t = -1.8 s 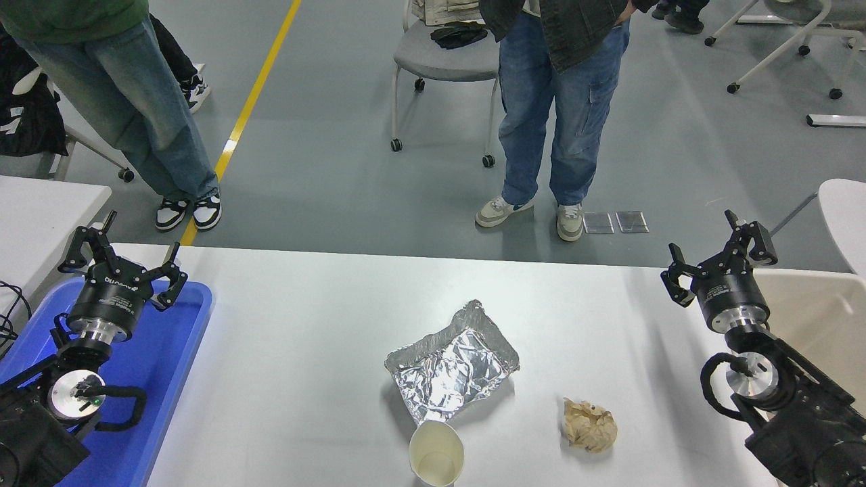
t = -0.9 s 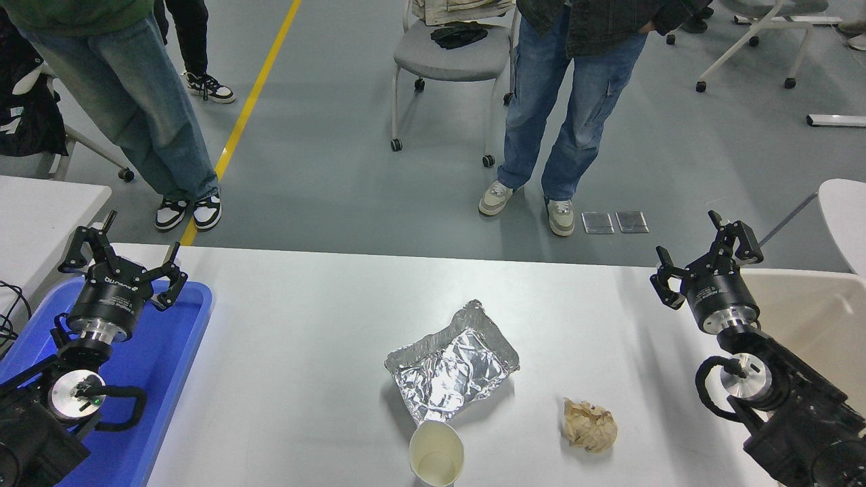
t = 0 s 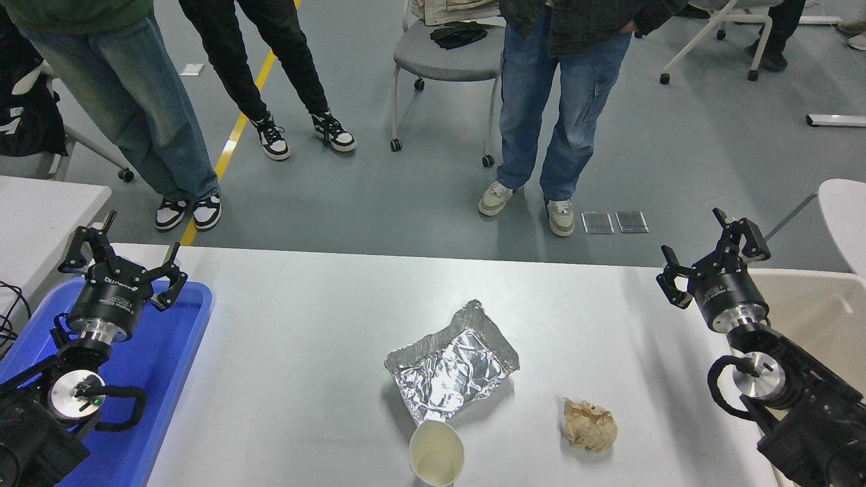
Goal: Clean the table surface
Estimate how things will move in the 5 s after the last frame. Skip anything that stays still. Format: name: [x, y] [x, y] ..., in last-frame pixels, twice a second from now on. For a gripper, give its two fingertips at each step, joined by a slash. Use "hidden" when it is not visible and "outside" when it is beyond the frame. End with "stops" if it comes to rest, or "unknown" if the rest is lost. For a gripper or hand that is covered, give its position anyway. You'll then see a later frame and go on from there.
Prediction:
white paper cup: [437, 455] [437, 455] [437, 455] [437, 455] [437, 455] [437, 455] [437, 455] [438, 457] [432, 439] [474, 336] [580, 219]
robot's right gripper: [718, 208]/[670, 241] [682, 194]/[652, 242] [569, 249]/[587, 289] [504, 375]/[548, 365] [476, 445]/[524, 414] [444, 468]/[494, 435] [437, 459]/[482, 435] [453, 461]/[453, 461] [442, 444]/[442, 444] [492, 324]/[492, 324] [595, 214]/[595, 214]

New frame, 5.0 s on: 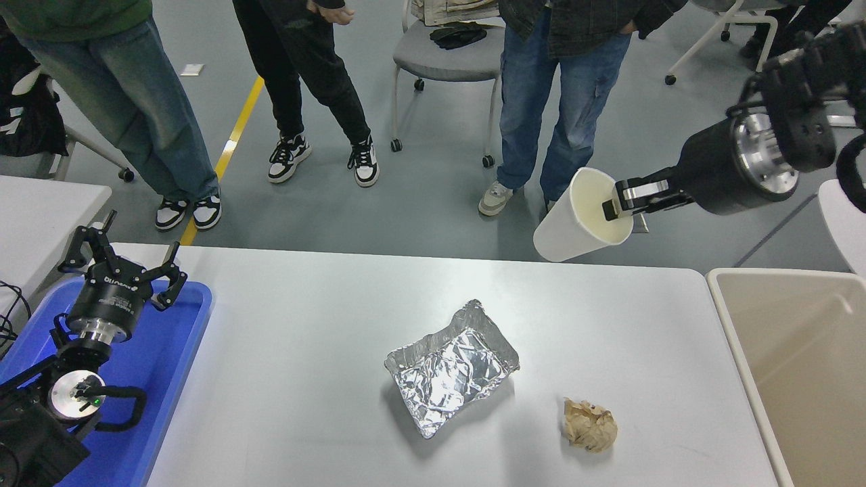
white paper cup: [582, 216] [729, 220] hidden hidden hidden [814, 390] hidden hidden hidden hidden hidden
robot's right gripper: [599, 214]/[599, 214] [740, 219]/[740, 219] outside outside [865, 382]/[865, 382] [813, 387]/outside [812, 365]/outside [853, 334]/outside [822, 267]/[853, 312] [784, 217]/[776, 266] [773, 193]/[730, 234]

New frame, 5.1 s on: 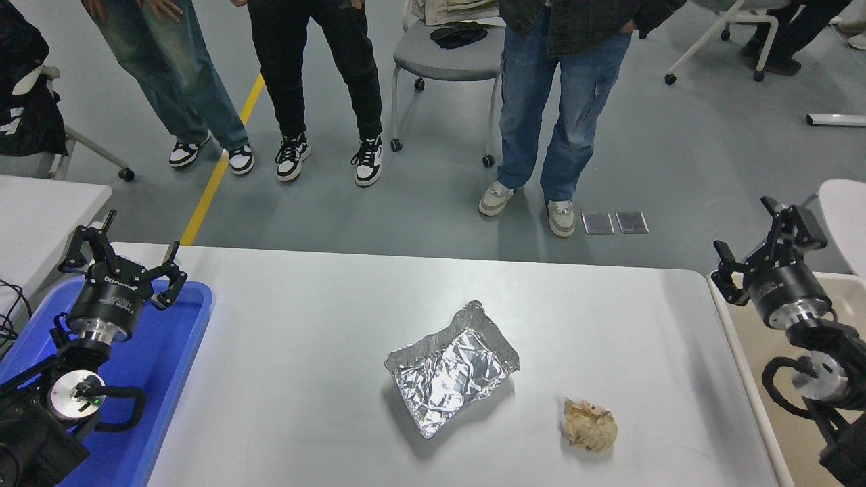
aluminum foil tray: [452, 368] [452, 368] [452, 368] [452, 368] [452, 368] [452, 368] [452, 368] [452, 368] [451, 368] [440, 350] [442, 325]
robot's right gripper: [767, 196]/[721, 235] [725, 198]/[679, 236] [659, 182]/[637, 235] [573, 183]/[592, 232] [474, 271]/[520, 278] [469, 335]/[514, 317] [449, 349]/[493, 330] [469, 349]/[507, 335] [495, 354]/[495, 354] [483, 337]/[483, 337] [487, 319]/[487, 319]

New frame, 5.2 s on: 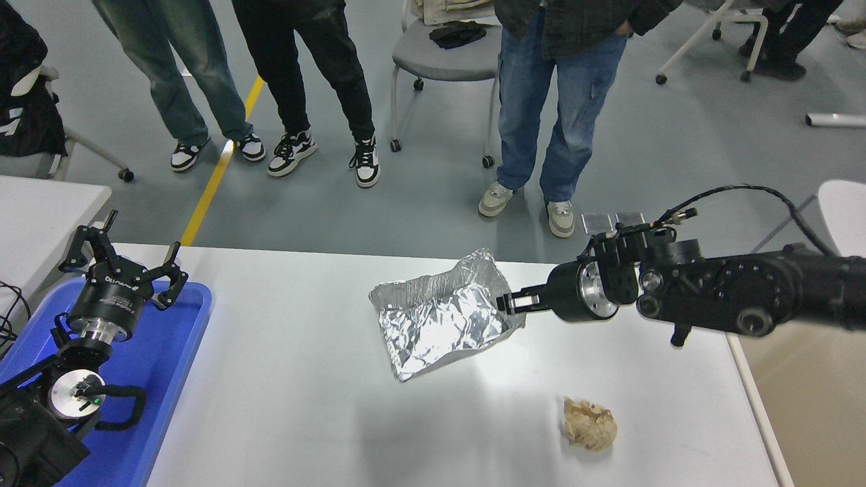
aluminum foil tray: [445, 315] [482, 251] [552, 208] [734, 205] [859, 260] hidden hidden [839, 361] [839, 365] [815, 400] hidden
robot's right gripper: [495, 304]/[495, 304] [515, 228]/[515, 228] [595, 208]/[595, 208] [791, 224]/[791, 224] outside outside outside outside outside outside outside

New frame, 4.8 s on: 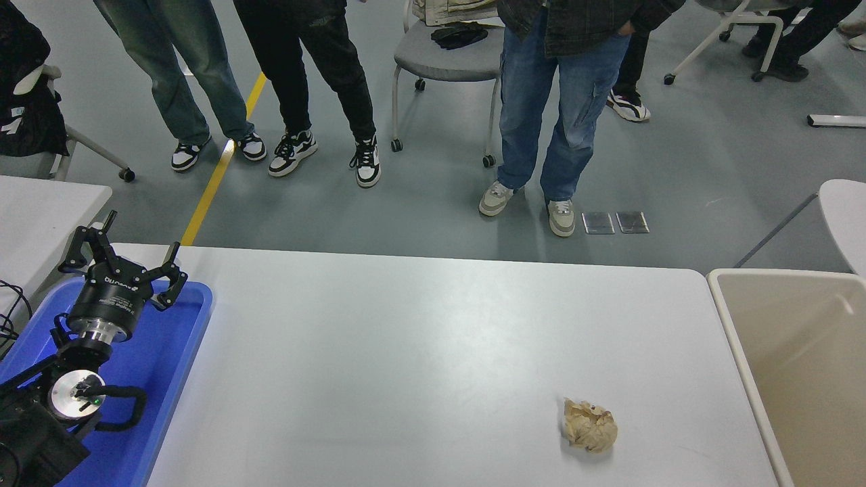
robot's right gripper: outside outside outside/[844, 291] [792, 232]/[735, 263] [724, 228]/[679, 263] [712, 224]/[671, 263] [650, 231]/[638, 282] [582, 316]/[619, 343] [555, 399]/[600, 384] [552, 437]/[588, 401] [559, 435]/[591, 395]

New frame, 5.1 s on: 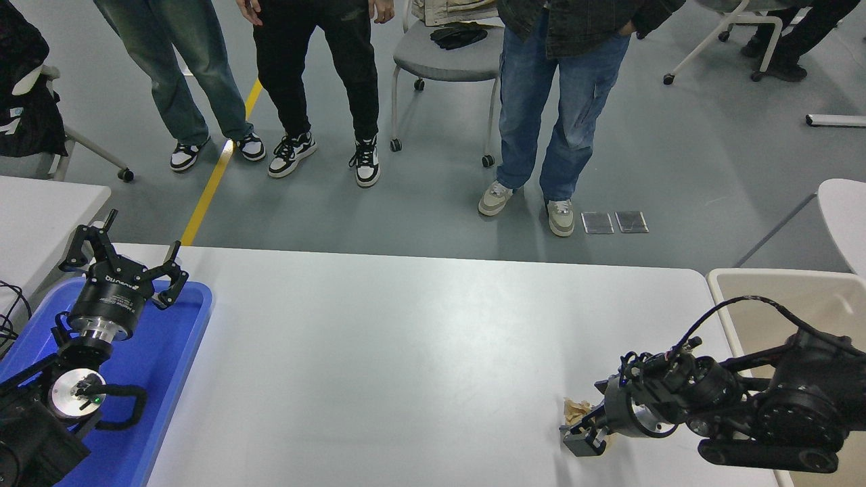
crumpled brown paper ball: [589, 426] [589, 426] [589, 412] [590, 359] [619, 296] [691, 240] [830, 223] [862, 241] [863, 299] [851, 360] [851, 379]
robot's right gripper: [561, 438]/[592, 397] [571, 445]/[597, 413] [579, 422]/[579, 422] [564, 386]/[564, 386] [599, 289]/[599, 289] [667, 241]/[667, 241] [822, 209]/[822, 209] outside outside [865, 357]/[865, 357] outside/[862, 400]

